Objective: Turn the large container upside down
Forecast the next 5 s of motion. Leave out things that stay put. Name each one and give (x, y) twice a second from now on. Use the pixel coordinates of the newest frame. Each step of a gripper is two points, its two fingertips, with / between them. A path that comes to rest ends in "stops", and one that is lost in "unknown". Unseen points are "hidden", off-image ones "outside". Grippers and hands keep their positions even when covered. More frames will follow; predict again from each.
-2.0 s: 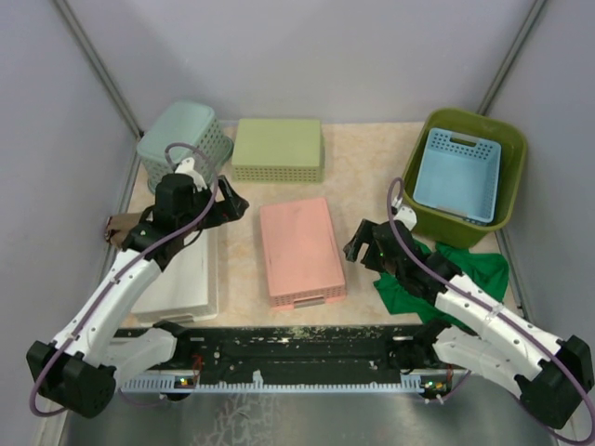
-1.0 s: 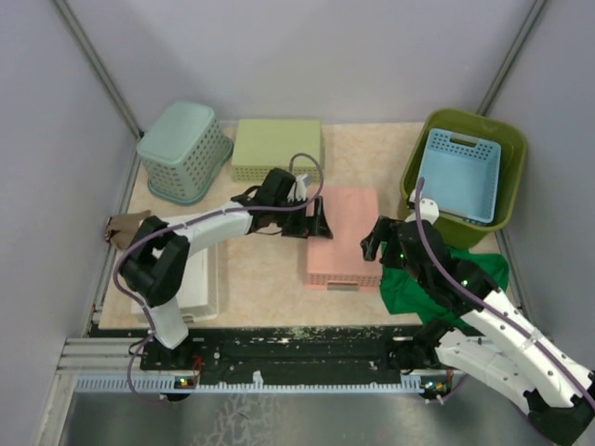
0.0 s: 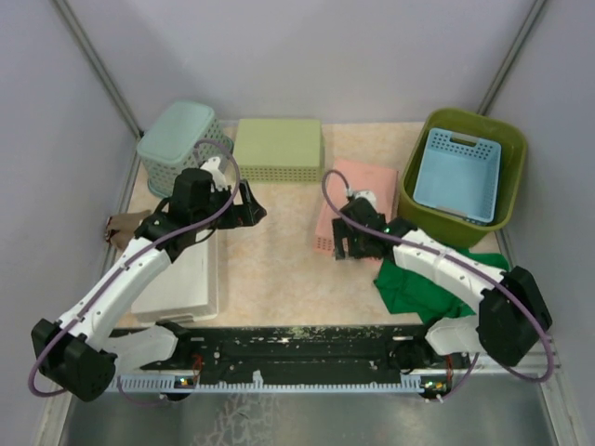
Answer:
pink perforated basket: (356, 210) (358, 203) (359, 192) (364, 164) stops
light blue perforated basket: (456, 177) (456, 177) (456, 177) (456, 177) (456, 177) (458, 176) (465, 175) (475, 105) (302, 159) (247, 215) (254, 236)
robot's left gripper: (237, 214)/(265, 212) (234, 214)/(263, 212) (235, 214)/(263, 213) (233, 218)/(261, 216) (234, 219)/(262, 218) (236, 220)/(263, 219) (236, 221)/(264, 220) (237, 221)/(264, 220) (190, 199)/(218, 188) (174, 187)/(200, 173) (178, 192)/(204, 179)
robot's right gripper: (340, 251)/(369, 248) (337, 201)/(364, 200) (322, 253)/(348, 251) (330, 178)/(356, 179) (437, 131)/(464, 146) (422, 172)/(439, 180) (425, 187)/(426, 187) (443, 126)/(444, 127) (303, 189)/(304, 188) (250, 226)/(250, 226) (273, 241)/(273, 243)

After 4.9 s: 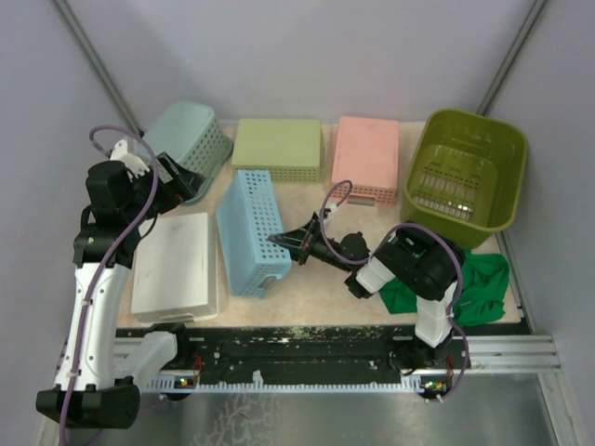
light blue perforated basket: (253, 233) (260, 252) (265, 246) (270, 245) (271, 245) (269, 245) (263, 246) (253, 245) stops
green cloth: (441, 280) (441, 280) (441, 280) (441, 280) (441, 281) (441, 281) (443, 283) (463, 289) stops
robot's left gripper: (177, 190)/(202, 177) (194, 203)/(217, 192) (199, 206)/(222, 196) (235, 218)/(260, 215) (286, 235)/(312, 237) (318, 233)/(344, 235) (309, 239)/(335, 240) (295, 242)/(323, 245) (292, 235)/(319, 239) (288, 233)/(315, 238) (280, 242)/(307, 246)
robot's right gripper: (268, 238)/(268, 239) (291, 260)/(294, 279) (298, 251)/(323, 261) (345, 251)/(375, 258) (395, 265)/(422, 283) (370, 247)/(393, 263) (373, 255)/(396, 274) (421, 274)/(439, 299) (391, 235)/(416, 251) (404, 160)/(438, 175) (411, 175)/(418, 178)

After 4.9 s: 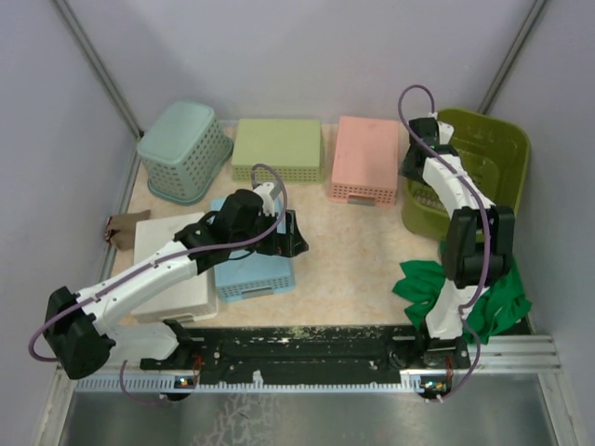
large olive green tub: (466, 177) (469, 133) (379, 173) (346, 208) (345, 242) (342, 249) (342, 247) (345, 247) (368, 263) (376, 269) (376, 264)
robot's left gripper: (280, 242)/(307, 246) (282, 246)/(309, 250) (250, 216)/(278, 214) (240, 195)/(268, 193) (249, 206)/(274, 204) (252, 210)/(276, 209) (255, 214)/(279, 214) (256, 216)/(280, 216) stops
robot's right gripper: (410, 176)/(423, 181) (432, 128)/(434, 128) (384, 161)/(385, 161) (369, 220)/(369, 220) (373, 238)/(372, 239) (376, 242)/(376, 243) (385, 244)/(381, 262) (404, 246)/(411, 271) (422, 257)/(435, 283) (391, 237)/(416, 248) (395, 213)/(420, 228)

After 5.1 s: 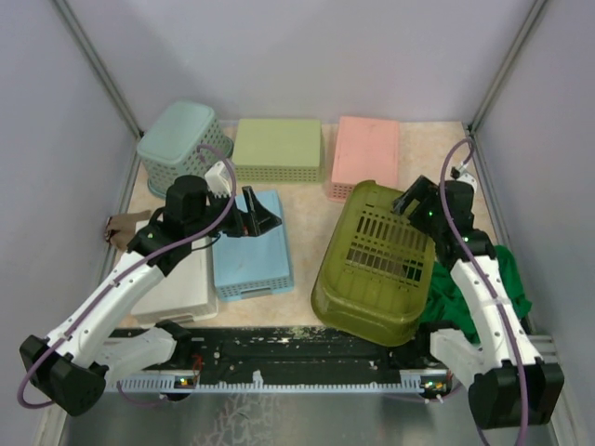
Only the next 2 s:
pink perforated basket: (364, 161) (370, 149) stops
large olive green tub: (376, 263) (382, 243) stops
robot's left gripper: (257, 220)/(280, 220) (255, 221)/(279, 221) (251, 221)/(276, 222) (241, 212)/(268, 212) (227, 211)/(255, 209)
robot's right gripper: (396, 202)/(420, 218) (394, 168)/(416, 186) (420, 153)/(451, 172) (461, 215)/(493, 242) (464, 221)/(495, 249)

